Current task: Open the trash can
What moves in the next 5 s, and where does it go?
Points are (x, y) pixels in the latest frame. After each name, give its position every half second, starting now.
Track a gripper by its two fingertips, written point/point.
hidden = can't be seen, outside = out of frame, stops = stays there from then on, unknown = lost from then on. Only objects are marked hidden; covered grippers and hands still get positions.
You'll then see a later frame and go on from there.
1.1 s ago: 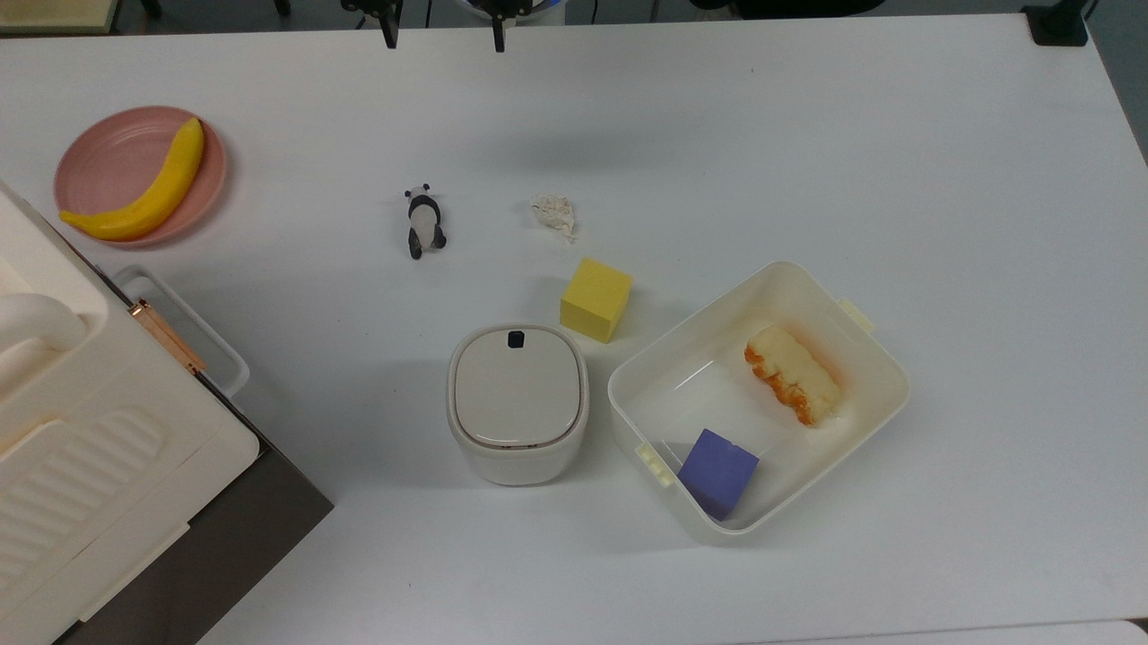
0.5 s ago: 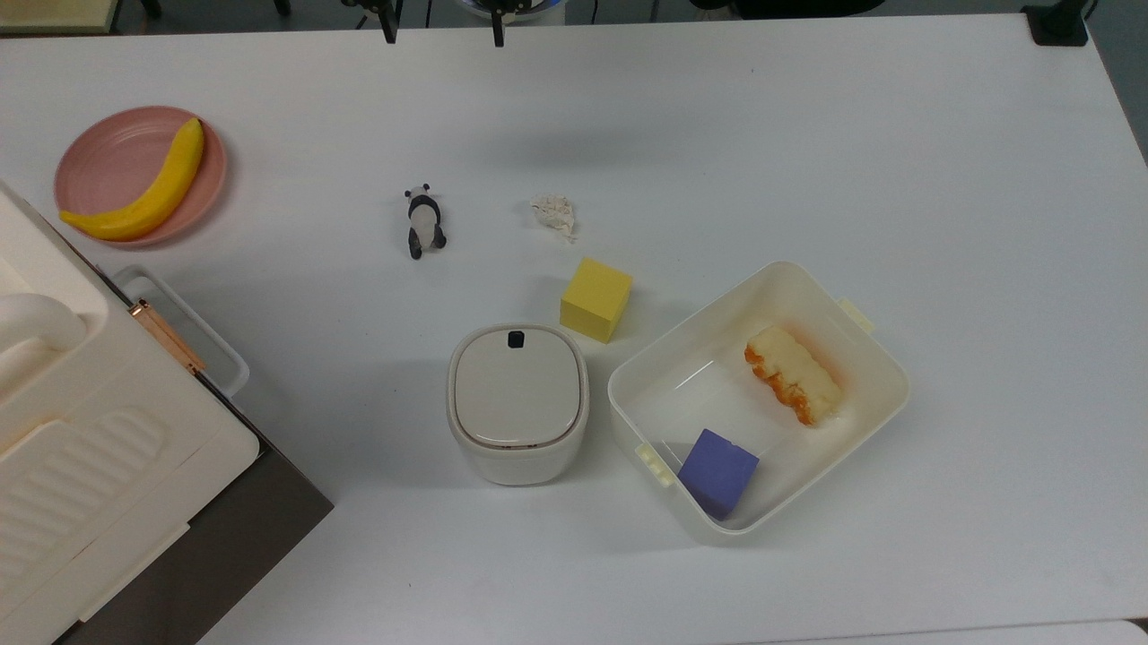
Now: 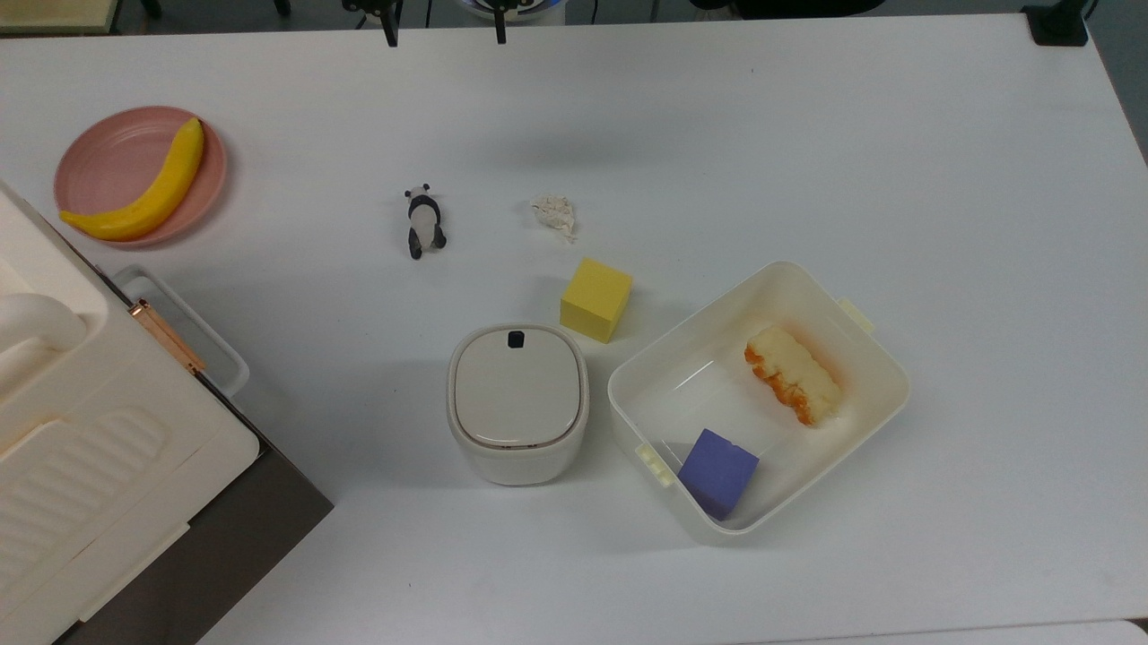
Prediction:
white trash can lid: (517, 387) (517, 387) (517, 387) (517, 387) (517, 387) (517, 387) (517, 387) (517, 387) (517, 389) (516, 391) (515, 410)
black robot gripper: (393, 45)/(502, 43) (393, 47)/(502, 41) (408, 51)/(497, 46) (452, 57)/(461, 56) (454, 85)/(463, 85) (463, 196)/(472, 195) (483, 285)/(491, 284) (504, 357)/(513, 357) (520, 369)/(529, 367) (483, 322)/(492, 320) (456, 206)/(466, 205)

